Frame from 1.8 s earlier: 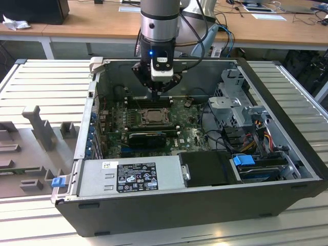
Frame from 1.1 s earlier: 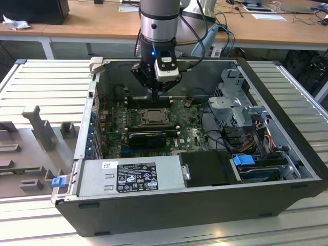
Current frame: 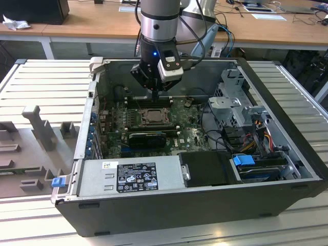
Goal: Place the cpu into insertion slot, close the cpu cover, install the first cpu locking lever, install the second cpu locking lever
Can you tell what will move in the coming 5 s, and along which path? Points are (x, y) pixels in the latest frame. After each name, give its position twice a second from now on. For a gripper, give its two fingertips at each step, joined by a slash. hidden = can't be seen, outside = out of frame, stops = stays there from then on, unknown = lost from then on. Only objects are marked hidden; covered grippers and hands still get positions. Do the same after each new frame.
gripper: (155, 101)/(155, 101) (155, 101)/(155, 101) (155, 101)/(155, 101) (155, 101)/(155, 101) (155, 101)/(155, 101) (155, 101)/(154, 101) (149, 99)/(149, 99) (149, 100)/(149, 101) (142, 101)/(142, 101) (137, 102)/(137, 102) (132, 102)/(132, 102)

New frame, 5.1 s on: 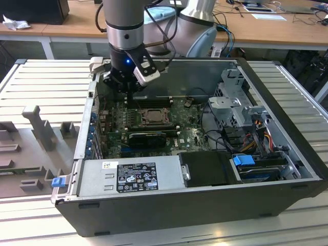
gripper: (131, 102)/(130, 102) (129, 101)/(128, 101) (128, 99)/(128, 99) (128, 96)/(128, 96) (129, 96)/(129, 96) (131, 96)/(131, 96) (133, 96)/(132, 96) (134, 96)/(134, 96) stops

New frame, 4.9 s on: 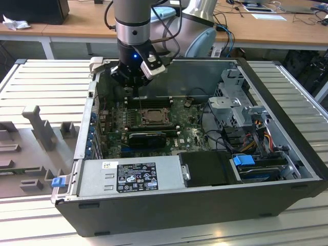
metal CPU locking lever: (140, 100) (140, 100) (141, 100) (141, 100) (142, 100) (146, 102) (152, 105) stops
gripper: (136, 96)/(136, 96) (137, 96)/(136, 96) (137, 96)/(137, 96) (138, 96)/(138, 96) (139, 96)/(139, 96) (140, 96)/(140, 96) (141, 96)/(141, 96) (142, 96)/(142, 96) stops

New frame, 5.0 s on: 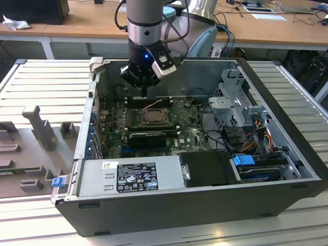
gripper: (144, 96)/(144, 96) (145, 96)/(145, 96) (146, 96)/(146, 96) (147, 96)/(147, 96) (147, 96)/(147, 96) (148, 96)/(148, 96) (149, 96)/(149, 96) (150, 96)/(150, 96) (152, 98)/(151, 98) (153, 101)/(153, 101) (154, 101)/(154, 101)

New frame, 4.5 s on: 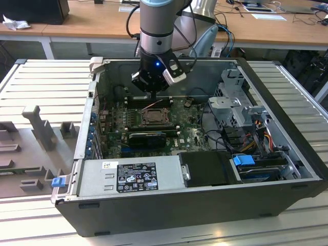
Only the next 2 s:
gripper: (153, 101)/(153, 101) (154, 101)/(154, 101) (155, 102)/(155, 102) (158, 103)/(158, 103) (159, 105)/(158, 105)

